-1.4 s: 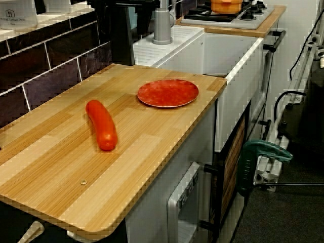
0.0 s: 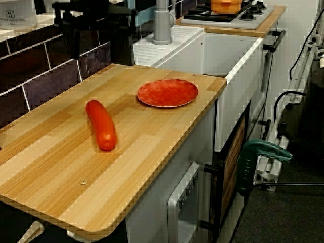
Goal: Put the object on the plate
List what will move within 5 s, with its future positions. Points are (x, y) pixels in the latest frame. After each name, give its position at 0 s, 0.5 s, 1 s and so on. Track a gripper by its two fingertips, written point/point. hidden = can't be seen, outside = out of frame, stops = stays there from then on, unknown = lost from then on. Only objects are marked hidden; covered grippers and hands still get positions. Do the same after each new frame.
red toy sausage: (102, 125) (102, 125) (102, 125) (102, 125) (101, 125) (104, 109) (109, 83) (131, 67) (148, 75) (160, 86) (168, 92)
black robot gripper: (75, 59)/(116, 59) (74, 84)/(115, 84) (73, 109)/(113, 108) (76, 118)/(115, 116) (78, 127)/(116, 124) (84, 114)/(120, 111) (93, 86)/(124, 85) (119, 70)/(145, 70) (135, 73)/(162, 75) (147, 80)/(175, 82) (153, 83)/(182, 85)

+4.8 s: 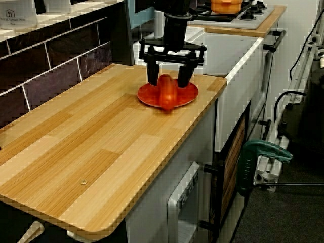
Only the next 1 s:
black robot gripper: (153, 85)/(182, 87) (151, 81)/(182, 82) (149, 77)/(182, 77)

